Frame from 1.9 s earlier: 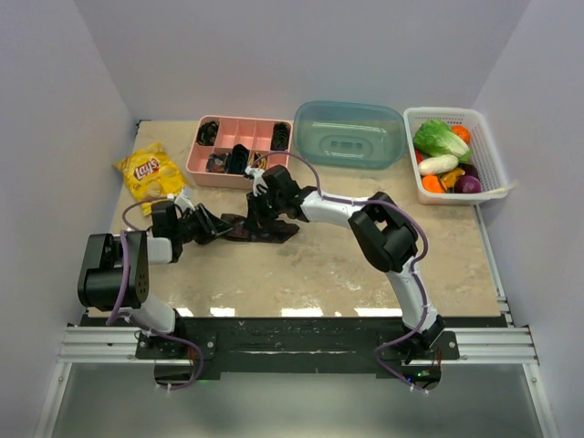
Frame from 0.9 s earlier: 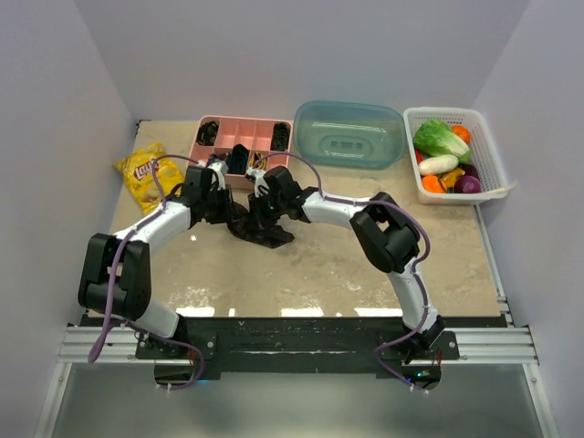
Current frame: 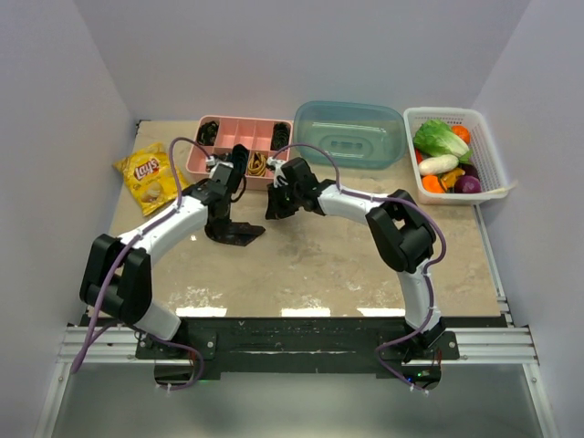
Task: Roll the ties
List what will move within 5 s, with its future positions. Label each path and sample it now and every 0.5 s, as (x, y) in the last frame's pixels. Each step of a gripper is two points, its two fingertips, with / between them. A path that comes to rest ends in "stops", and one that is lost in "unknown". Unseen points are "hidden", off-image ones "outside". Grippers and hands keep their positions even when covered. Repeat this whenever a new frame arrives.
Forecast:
dark patterned tie: (233, 233) (239, 233) (244, 230) (245, 228) (245, 225) (245, 225) (245, 225) (245, 225) (244, 227) stops
robot's left gripper: (210, 218)/(217, 219) (221, 223)/(228, 224) (232, 224)/(242, 227) (239, 223)/(262, 229) (246, 210)/(273, 212) (216, 197)/(241, 190) (214, 194)/(239, 188) (209, 207)/(233, 199) (215, 220)/(237, 210) (218, 234)/(239, 223) (225, 232)/(241, 222)
robot's right gripper: (266, 217)/(267, 217) (269, 218)/(270, 218) (273, 218)/(273, 218) (273, 218)/(273, 218) (275, 222)/(275, 222) (260, 210)/(260, 210) (249, 211)/(251, 210) (243, 203)/(244, 202) (248, 220)/(249, 220) (248, 214)/(249, 214) (246, 222)/(247, 221)

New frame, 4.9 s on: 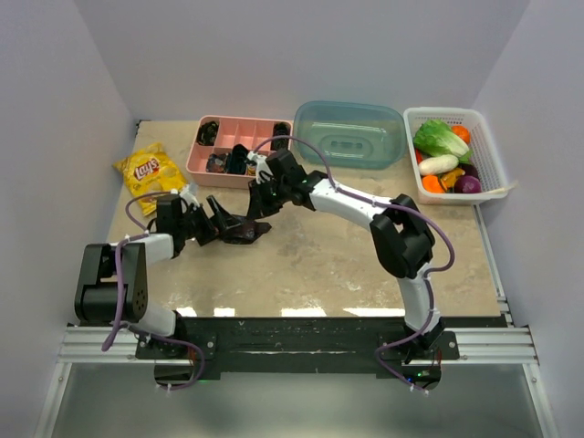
dark patterned tie: (243, 230) (241, 230) (242, 229) (243, 227) (247, 212) (256, 207) (267, 213) (270, 214) (268, 213) (268, 209) (267, 204)
robot's left gripper: (223, 233)/(240, 222) (230, 230)/(243, 222) (236, 231)/(244, 226) (240, 229)/(245, 226) (242, 208)/(246, 206) (252, 209)/(255, 210) (257, 213)/(259, 215) (262, 213)/(263, 216) (262, 212)/(264, 215) (263, 208)/(264, 211) (262, 204)/(265, 207)
robot's right gripper: (247, 218)/(248, 218) (251, 231)/(252, 230) (253, 228)/(254, 228) (253, 222)/(259, 220) (256, 193)/(273, 183) (256, 196)/(268, 182) (259, 206)/(266, 188) (265, 214)/(269, 196) (271, 224)/(272, 209) (269, 220)/(270, 210) (268, 214)/(269, 211)

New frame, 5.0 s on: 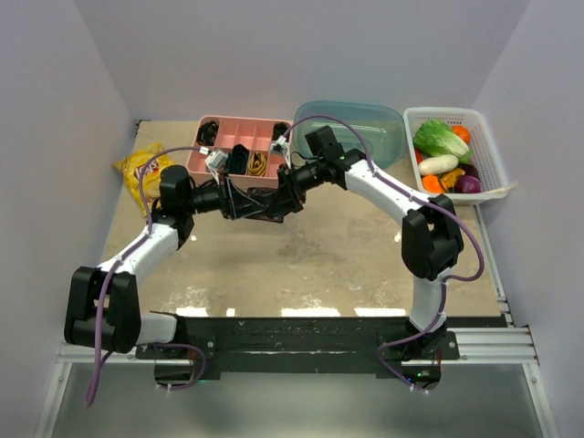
dark patterned tie: (267, 204) (266, 197) (260, 162) (268, 144) (274, 160) (282, 167) (295, 170) (297, 170) (296, 168) (298, 167) (301, 167)
pink divided tray: (240, 151) (240, 151) (240, 151) (240, 151) (240, 151) (245, 157) (253, 171) (255, 175) (255, 174) (258, 175) (261, 177)
robot's left gripper: (262, 204)/(265, 207) (253, 191)/(267, 199) (219, 160)/(245, 164) (203, 163)/(233, 163) (203, 165)/(232, 166) (204, 167)/(233, 167) (206, 169)/(235, 169) (207, 170)/(236, 171) stops
robot's right gripper: (268, 214)/(269, 211) (266, 207)/(268, 203) (259, 171)/(264, 168) (267, 152)/(274, 152) (269, 166)/(277, 166) (278, 172)/(286, 172) (295, 174)/(303, 174) (297, 174)/(305, 174) (295, 172)/(302, 171) (290, 170)/(309, 168) (288, 173)/(314, 170)

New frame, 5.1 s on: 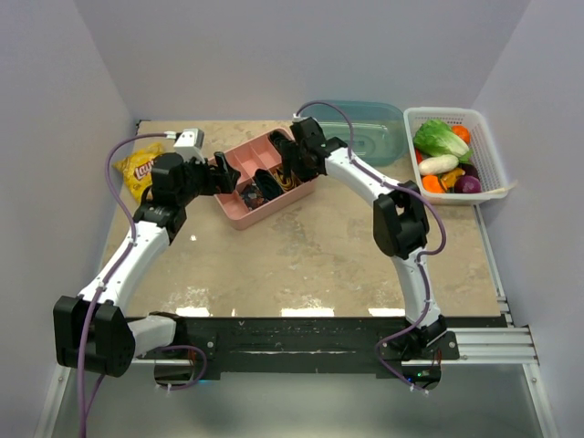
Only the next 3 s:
robot's right gripper: (289, 173)/(315, 170) (302, 166)/(319, 164) (310, 164)/(315, 164) (310, 167)/(312, 166) (309, 173)/(309, 173) (308, 175)/(309, 175) (296, 170)/(317, 167)

